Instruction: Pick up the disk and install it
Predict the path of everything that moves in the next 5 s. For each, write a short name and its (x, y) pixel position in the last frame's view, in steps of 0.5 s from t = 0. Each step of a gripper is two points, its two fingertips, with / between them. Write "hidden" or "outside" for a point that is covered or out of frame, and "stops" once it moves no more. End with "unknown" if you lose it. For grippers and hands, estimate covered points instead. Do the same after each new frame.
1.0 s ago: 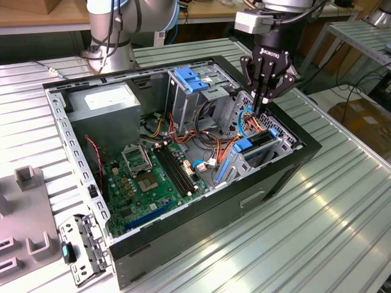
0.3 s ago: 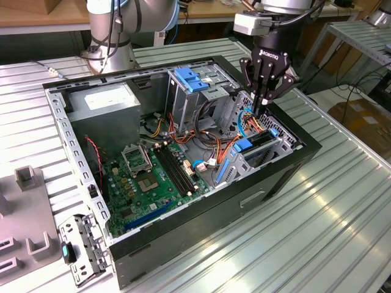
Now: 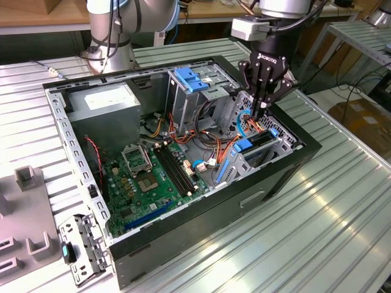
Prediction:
gripper: (255, 115)/(257, 117) (254, 117)/(256, 118) (255, 120)/(257, 122) (259, 125)/(261, 127) (261, 129)/(263, 131) (260, 129)/(262, 131) (258, 128)/(260, 130) (258, 128)/(260, 130) (258, 128)/(260, 130) (252, 124)/(255, 126) (250, 122)/(252, 124)

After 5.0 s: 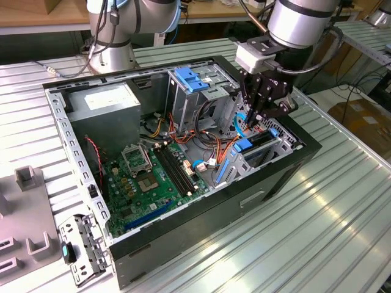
gripper: (250, 122)/(252, 124) (256, 128)/(258, 131) (257, 129)/(259, 131) (258, 130)/(260, 132) (257, 129)/(259, 131) (258, 130)/(260, 132) (257, 130)/(259, 133) (257, 131)/(259, 133) (256, 132)/(258, 135) stops

